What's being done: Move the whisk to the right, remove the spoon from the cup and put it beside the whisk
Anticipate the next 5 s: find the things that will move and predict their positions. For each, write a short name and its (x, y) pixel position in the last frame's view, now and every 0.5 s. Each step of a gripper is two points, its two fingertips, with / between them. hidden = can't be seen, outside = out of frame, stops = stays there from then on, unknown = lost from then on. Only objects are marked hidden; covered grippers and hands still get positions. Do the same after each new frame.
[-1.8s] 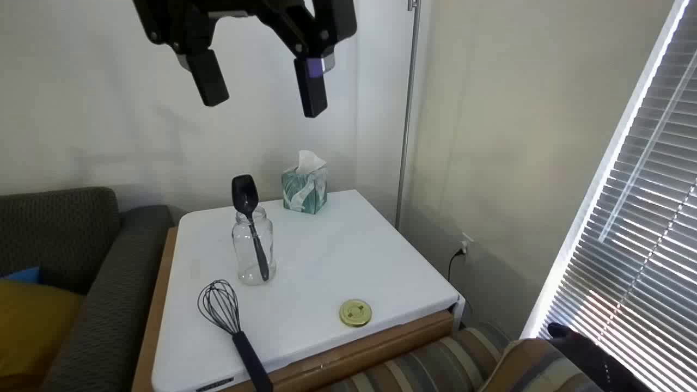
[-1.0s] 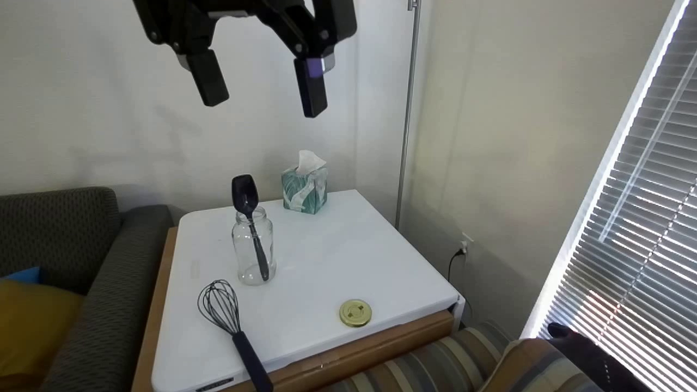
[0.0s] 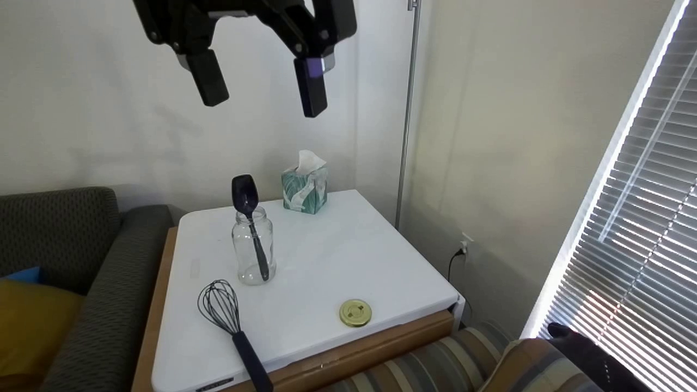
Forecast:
gripper: (317, 107)/(224, 101) (317, 107)/(224, 101) (317, 107)/(224, 101) (302, 108)/(218, 102) (269, 160)/(205, 140) (260, 166)/(198, 147) (251, 190)/(189, 186) (255, 206)/(195, 202) (253, 221)/(198, 227) (258, 265)/(205, 279) (260, 285)/(206, 299)

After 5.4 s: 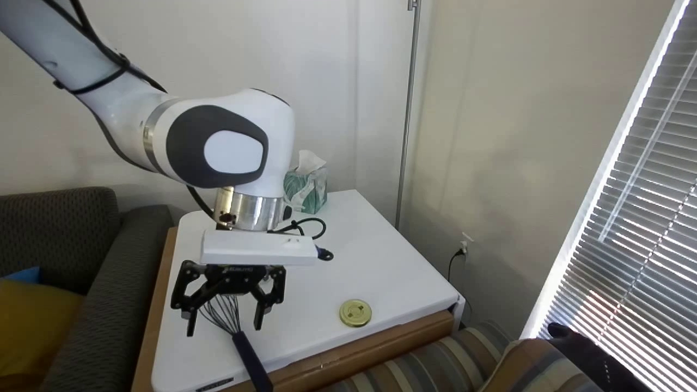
black whisk: (235, 332) (235, 332) (235, 332) (235, 332) (235, 332) (235, 332) (235, 332) (234, 336) (231, 352) (244, 338) (271, 318)
gripper: (256, 321)/(197, 329) (255, 346)/(195, 350) (263, 338)/(205, 345) (285, 316)/(233, 331) (284, 325)/(233, 341) (277, 340)/(224, 355) (269, 356)/(216, 373) (265, 359)/(239, 367) outside (227, 386)/(211, 383) (269, 351)/(255, 347)

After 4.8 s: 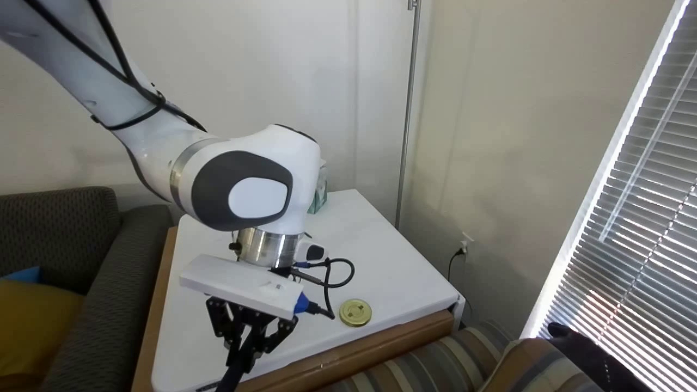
black whisk: (252, 330) (298, 299) (331, 257) (333, 267) (336, 276) stops
gripper: (248, 367)/(233, 363) (295, 332)/(282, 329) (333, 285)/(321, 283) (321, 298)/(311, 294) (325, 303)/(315, 299) (326, 304)/(316, 299) (339, 283)/(311, 273) (325, 224)/(282, 222) (300, 180)/(256, 183) (279, 167)/(235, 169) (277, 170)/(234, 172)

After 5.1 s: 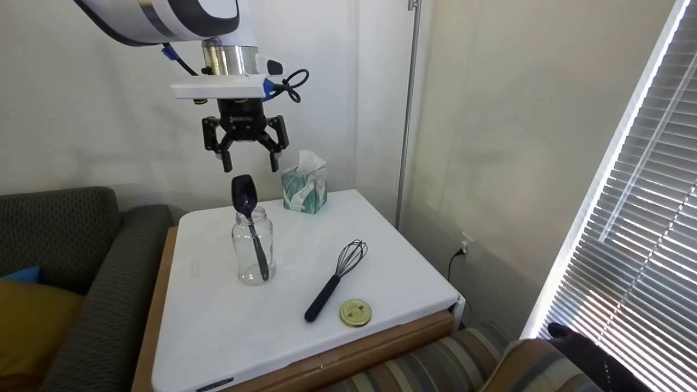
black serving spoon: (251, 222) (251, 222) (251, 222) (251, 222) (257, 224) (256, 219) (253, 202) (250, 185) (246, 168) (253, 150) (280, 220)
clear glass jar: (254, 246) (254, 246) (254, 246) (254, 246) (262, 245) (263, 245) (265, 244) (266, 242) (268, 240) (275, 234) (277, 232)
gripper: (275, 169)/(232, 170) (261, 172)/(224, 167) (265, 191)/(233, 182) (261, 198)/(244, 192) (252, 197)/(248, 195) (248, 194)/(245, 192) (247, 184)/(243, 183) (242, 164)/(238, 163) (234, 144)/(230, 143) (239, 126)/(234, 126) (250, 120)/(244, 121)

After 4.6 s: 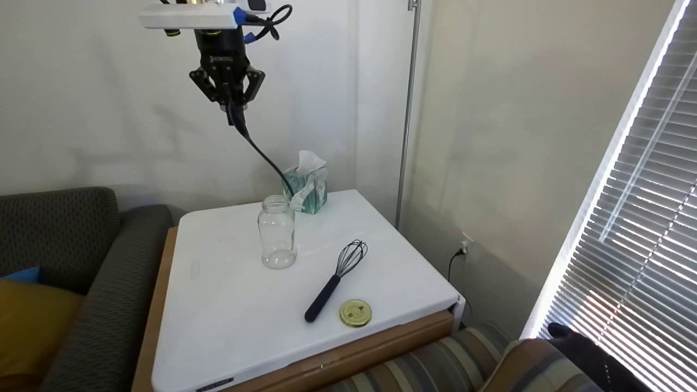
black serving spoon: (256, 146) (286, 239) (302, 282) stops
gripper: (242, 124)/(236, 124) (254, 123)/(248, 124) (269, 160)/(263, 161) (268, 204)/(250, 206) (280, 261)/(240, 260) (271, 315)/(229, 302) (278, 324)/(240, 309) (290, 318)/(253, 303) (303, 304)/(268, 289) (299, 299)/(264, 285) (299, 310)/(265, 295)

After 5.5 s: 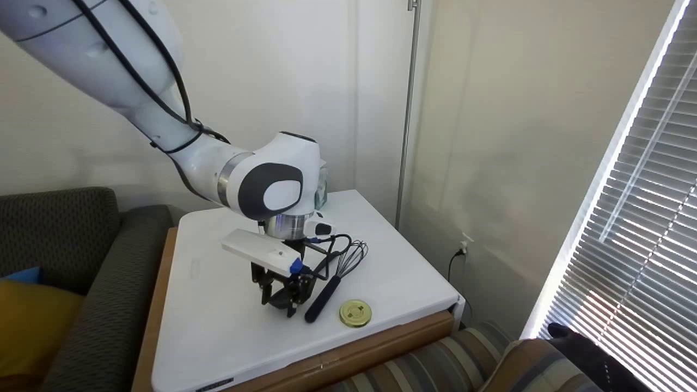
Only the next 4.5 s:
black serving spoon: (302, 282) (301, 282) (312, 266) (323, 248) (319, 218) (307, 204) (303, 199) stops
gripper: (292, 312)/(267, 301) (288, 312)/(269, 303) (292, 304)/(274, 296) (308, 277)/(290, 269) (314, 245)/(292, 242) (319, 232)/(291, 233) (319, 227)/(291, 229) (327, 215)/(301, 222) (346, 204)/(327, 213) (346, 203)/(329, 213)

